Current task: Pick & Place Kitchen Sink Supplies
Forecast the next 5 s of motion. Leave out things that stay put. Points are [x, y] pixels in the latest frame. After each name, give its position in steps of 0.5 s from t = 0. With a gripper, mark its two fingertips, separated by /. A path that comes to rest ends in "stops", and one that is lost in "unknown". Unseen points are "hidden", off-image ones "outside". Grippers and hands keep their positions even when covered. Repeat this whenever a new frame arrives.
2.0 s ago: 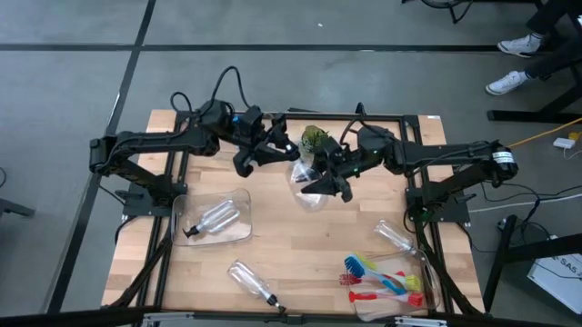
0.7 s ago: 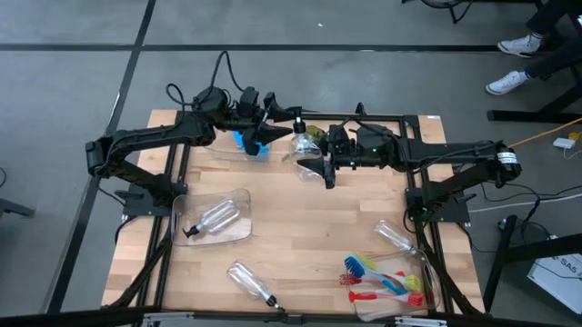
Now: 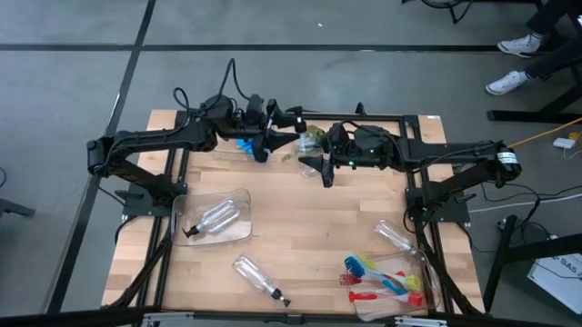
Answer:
large clear pump bottle: [306, 148] [307, 148] [307, 149] [307, 155] [307, 164] [307, 160] [307, 153] [307, 146] [307, 140] stops
slim clear pump bottle: [257, 277] [260, 274] [256, 280] [249, 288] stops
robot's left gripper: [302, 122]/[300, 135] [303, 119]/[301, 132] [305, 124]/[304, 131] [304, 134]/[301, 142] [301, 140]/[296, 148] [302, 131]/[296, 144] [301, 120]/[295, 134] [298, 125]/[292, 139] [295, 106]/[294, 119] [300, 114]/[298, 128] [294, 106]/[294, 120]
robot's right gripper: [300, 157]/[304, 146] [300, 155]/[304, 145] [299, 156]/[304, 145] [299, 164]/[300, 152] [301, 172]/[298, 161] [301, 170]/[299, 159] [299, 162]/[299, 150] [299, 156]/[301, 145] [300, 149]/[303, 137] [301, 146]/[304, 133] [301, 143]/[305, 130]

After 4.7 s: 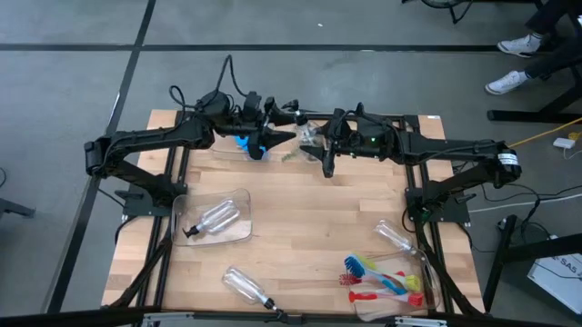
large clear pump bottle: [308, 136] [308, 136] [308, 135] [308, 136] [308, 136] [309, 144] [311, 152] [310, 146] [308, 135] [308, 125] [309, 123]
robot's left gripper: [300, 121]/[296, 135] [295, 104]/[295, 118] [299, 107]/[299, 121] [301, 108]/[303, 122] [302, 110]/[303, 120] [302, 121]/[300, 130] [299, 129]/[295, 138] [299, 128]/[295, 137] [295, 109]/[291, 119] [295, 109]/[293, 115] [295, 114]/[295, 114]
robot's right gripper: [301, 144]/[305, 131] [301, 145]/[304, 132] [301, 143]/[305, 130] [299, 144]/[303, 131] [299, 144]/[303, 131] [301, 152]/[301, 141] [308, 161]/[303, 152] [308, 159]/[303, 149] [302, 145]/[301, 134] [302, 131]/[304, 121] [304, 129]/[308, 118]

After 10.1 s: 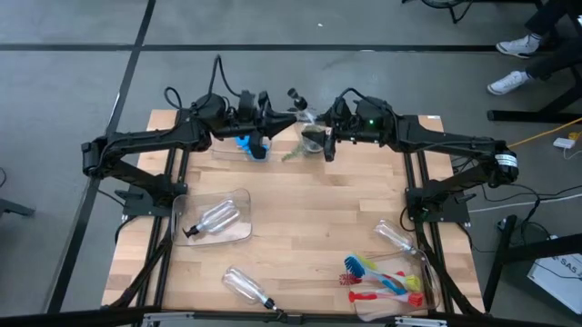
robot's left gripper: [296, 119]/[296, 119] [288, 112]/[288, 112] [291, 109]/[291, 109] [295, 109]/[295, 109] [296, 111]/[296, 111] [292, 107]/[292, 107] [295, 105]/[295, 105] [298, 109]/[298, 109] [296, 104]/[296, 104] [292, 106]/[292, 106] [293, 109]/[293, 109]

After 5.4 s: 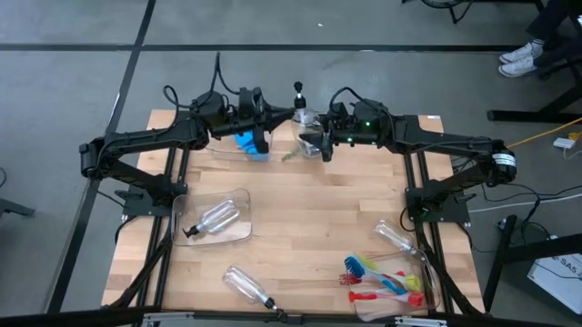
large clear pump bottle: [306, 126] [303, 129] [299, 135] [300, 132] [301, 129] [300, 132] [299, 134] [300, 128] [301, 128] [300, 134] [299, 140]
robot's left gripper: [294, 112]/[294, 112] [285, 106]/[285, 106] [291, 110]/[291, 110] [291, 109]/[291, 109] [292, 116]/[292, 116] [285, 104]/[285, 104] [292, 108]/[292, 108] [292, 111]/[292, 111] [295, 120]/[295, 120] [286, 108]/[286, 108] [295, 113]/[295, 113]
robot's right gripper: [301, 134]/[305, 124] [299, 138]/[302, 128] [292, 147]/[293, 136] [292, 139]/[295, 129] [295, 126]/[301, 117] [293, 136]/[296, 127] [293, 143]/[294, 133] [293, 137]/[296, 127] [298, 123]/[305, 115] [294, 143]/[295, 133] [294, 147]/[294, 137]

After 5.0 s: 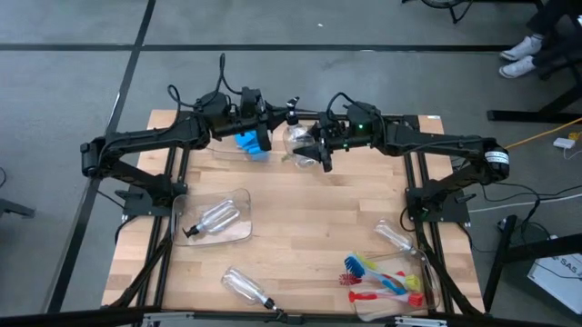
large clear pump bottle: [299, 140] [306, 126] [306, 126] [300, 140] [297, 145] [298, 140] [301, 131] [302, 129] [298, 136] [299, 136] [302, 131]
robot's left gripper: [295, 113]/[295, 113] [296, 118]/[296, 118] [294, 131]/[294, 131] [290, 115]/[290, 115] [296, 120]/[296, 120] [295, 119]/[295, 119] [295, 121]/[295, 121] [294, 124]/[294, 124] [290, 111]/[290, 111] [295, 117]/[295, 117] [293, 116]/[293, 117]
robot's right gripper: [294, 147]/[294, 137] [294, 138]/[298, 128] [298, 127]/[304, 119] [293, 152]/[293, 142] [291, 152]/[292, 142] [292, 142]/[296, 132] [294, 136]/[299, 126] [296, 132]/[302, 123] [291, 149]/[292, 138] [290, 148]/[292, 137] [292, 138]/[297, 128]

